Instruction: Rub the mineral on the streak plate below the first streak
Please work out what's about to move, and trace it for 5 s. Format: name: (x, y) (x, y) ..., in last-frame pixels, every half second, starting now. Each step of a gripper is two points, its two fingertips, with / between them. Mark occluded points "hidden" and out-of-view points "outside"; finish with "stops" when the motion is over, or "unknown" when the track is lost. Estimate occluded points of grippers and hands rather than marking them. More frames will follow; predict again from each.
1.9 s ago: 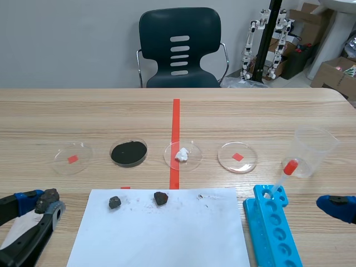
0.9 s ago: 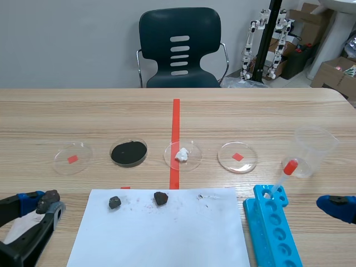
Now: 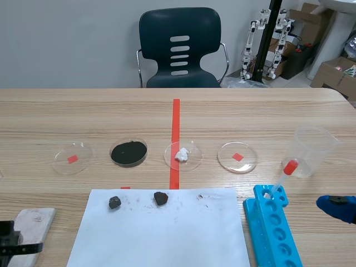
robot's left gripper: outside/(11, 242) outside/(9, 238) outside/(6, 259) (4, 243)/(15, 241) (8, 255)/(19, 253) (1, 251)/(12, 249) (13, 252)/(24, 250) (14, 253)/(25, 251) (19, 251)/(29, 249) (31, 244)/(41, 243) (3, 251)/(14, 250)

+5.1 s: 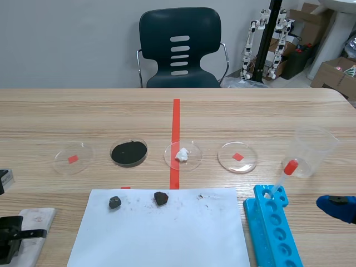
robot's left gripper: (10, 249)/(21, 247) (39, 251)/(48, 250) (31, 251)/(41, 250) (23, 244)/(33, 243) (18, 247)/(28, 245) (29, 243)/(39, 242) (6, 248)/(17, 247) (35, 243)/(45, 242) (2, 251)/(12, 251) (34, 248)/(43, 247) (2, 245)/(13, 245)

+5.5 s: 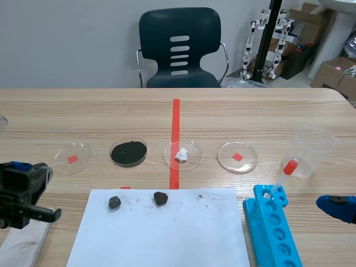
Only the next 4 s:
dark mineral rock: (38, 172) (45, 172) (52, 172) (56, 175) stops
robot's left gripper: (31, 171)/(42, 173) (48, 162)/(59, 167) (51, 170)/(62, 176) (51, 173)/(62, 179) stops

